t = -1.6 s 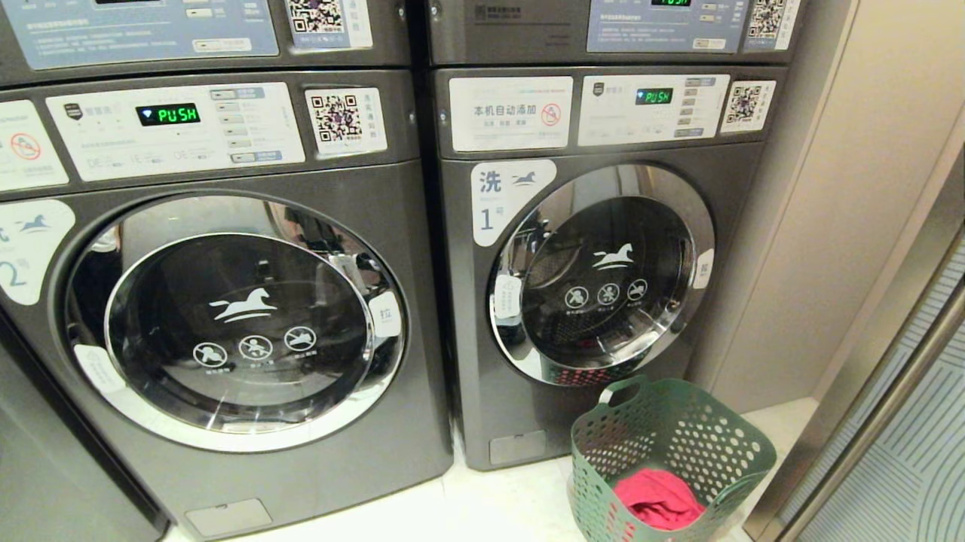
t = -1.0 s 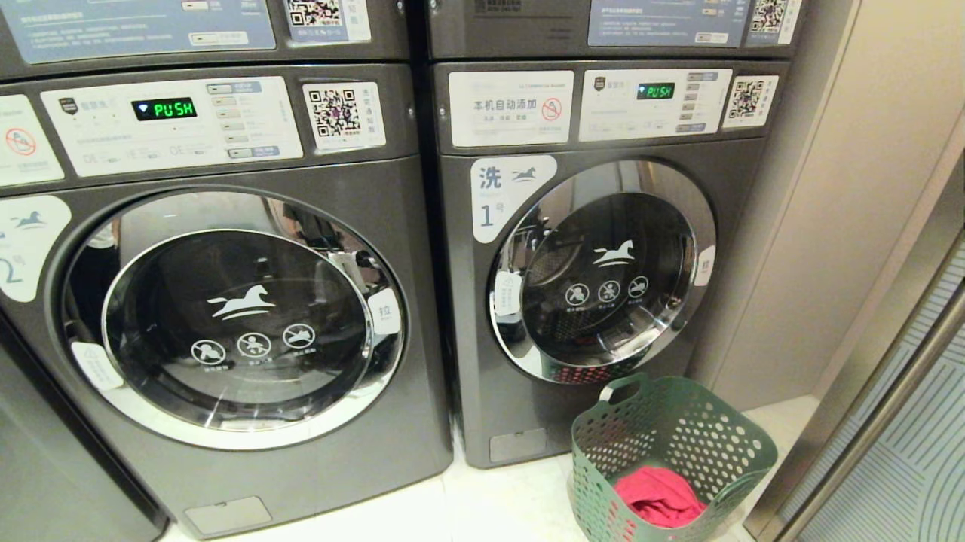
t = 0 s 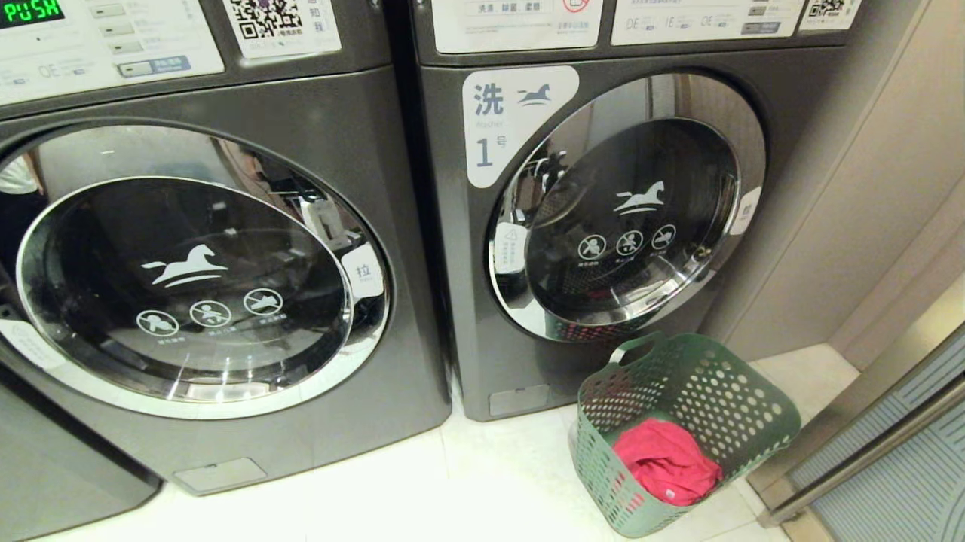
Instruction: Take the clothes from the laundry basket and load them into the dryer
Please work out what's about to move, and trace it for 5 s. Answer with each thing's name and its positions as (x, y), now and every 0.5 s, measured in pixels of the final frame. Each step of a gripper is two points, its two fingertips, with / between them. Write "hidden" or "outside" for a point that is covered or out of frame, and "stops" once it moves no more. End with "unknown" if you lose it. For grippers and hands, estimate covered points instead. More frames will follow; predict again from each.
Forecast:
red garment: (663, 464) (666, 445) (671, 425) (678, 405) (686, 385) (691, 373) stops
green laundry basket: (680, 432) (691, 411) (704, 393) (719, 379) (733, 365) (746, 357) stops
right gripper: outside outside outside outside outside outside outside (740, 331)/(743, 321) (724, 342)/(726, 332) (693, 363)/(694, 353) (680, 362)/(680, 352)

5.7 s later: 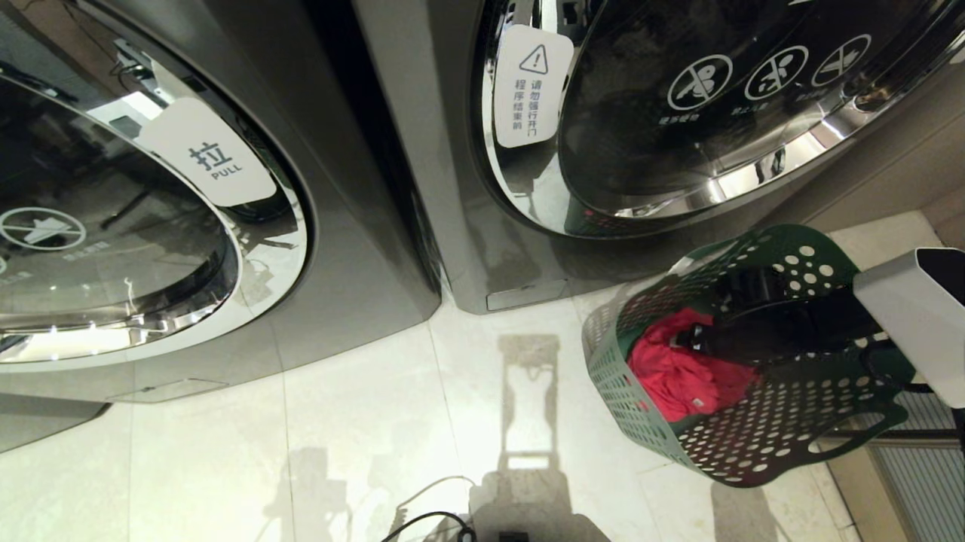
red garment: (692, 367) (692, 368) (694, 370) (706, 370) (715, 370) (718, 370) stops
green laundry basket: (749, 355) (749, 355) (749, 355) (757, 357) (763, 359) stops
right gripper: (674, 345)/(674, 336) (658, 356)/(658, 343) (666, 387)/(668, 346) (683, 388)/(685, 347) (695, 387)/(696, 350) (698, 383)/(699, 357) (701, 380)/(701, 364) (703, 377)/(703, 366) (700, 388)/(701, 354) (701, 378)/(701, 362) (710, 370)/(710, 360)

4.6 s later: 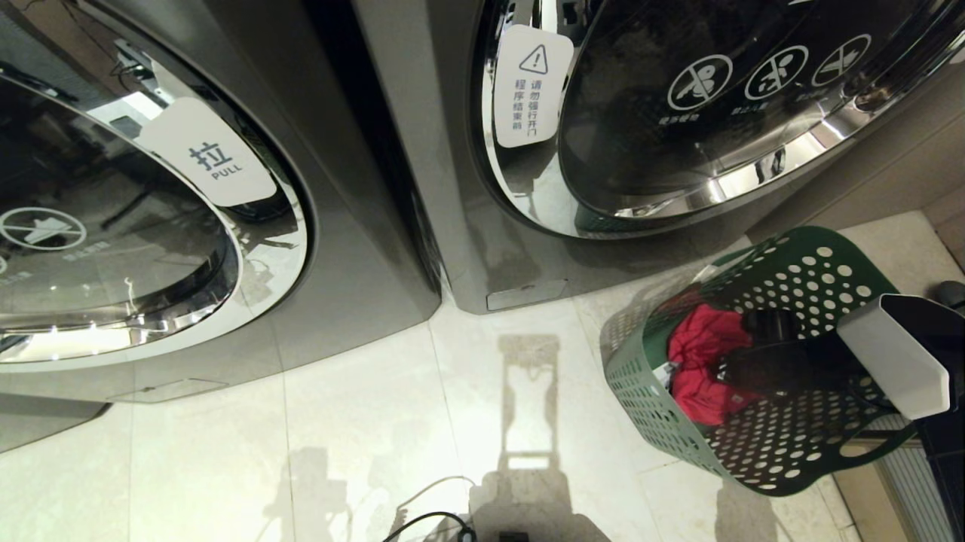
red garment: (718, 366) (722, 366) (735, 361) (764, 343) (826, 363) (867, 480) (864, 499) (863, 512) (864, 515) (868, 519) (873, 527)
green laundry basket: (769, 360) (769, 360) (769, 360) (769, 360) (769, 360) (769, 360) (769, 360) (769, 360) (760, 365) (748, 374) (731, 388)
right gripper: (701, 375)/(701, 364) (712, 369)/(712, 359) (734, 355)/(735, 344) (780, 334)/(783, 321) (881, 367)/(885, 348) outside outside outside outside outside outside

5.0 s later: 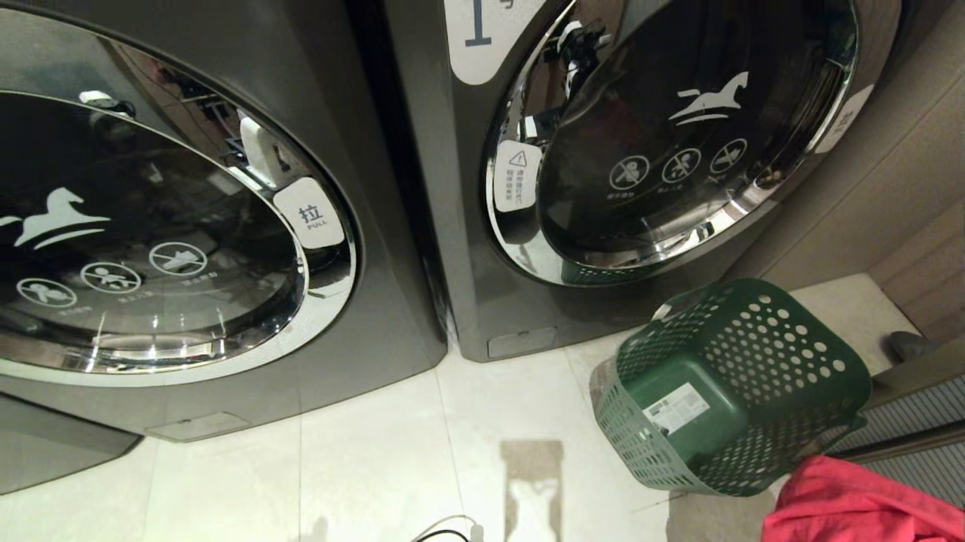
green laundry basket: (731, 388) (719, 405) (709, 424) (699, 443) (702, 453) (758, 481) (829, 513) (837, 513) (862, 509) (896, 505) (927, 504)

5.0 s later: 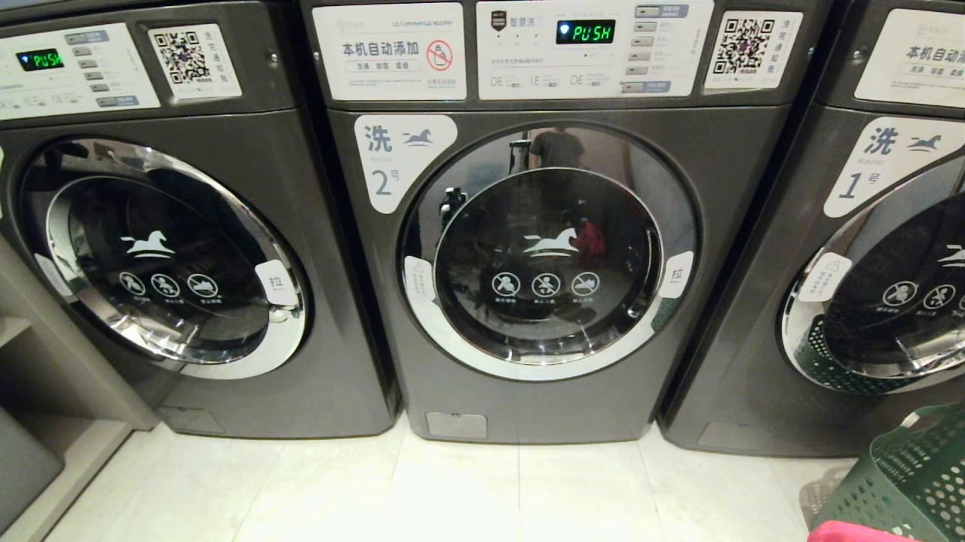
red garment: (870, 539) (866, 539) (866, 539) (866, 539) (873, 538) (874, 539) (816, 538) (807, 539) (831, 539) stops
green laundry basket: (927, 504) (939, 506) (953, 524) hidden hidden hidden hidden hidden hidden hidden hidden

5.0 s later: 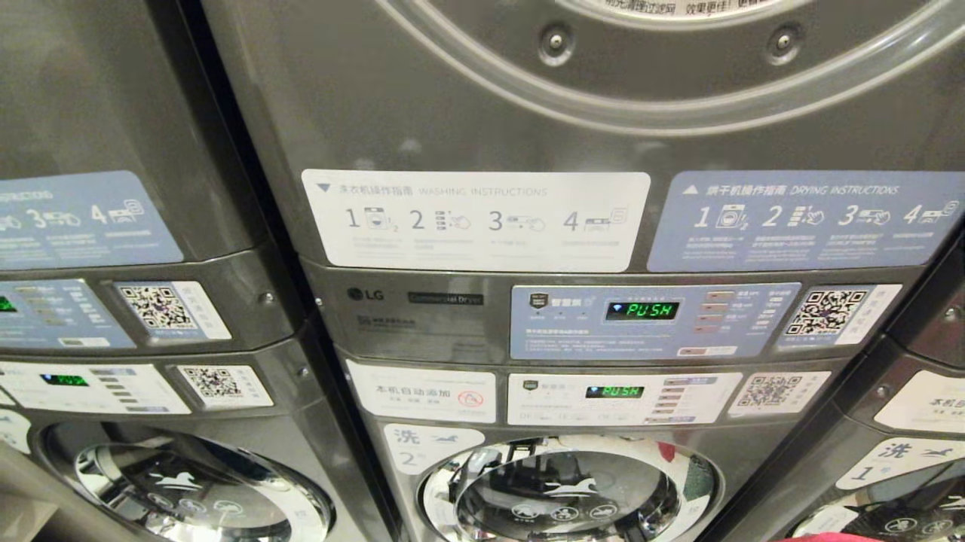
red garment: (826, 539) (825, 539) (826, 539) (827, 539) (828, 539) (828, 539) (828, 539) (830, 539) (855, 538) (791, 351) (727, 165)

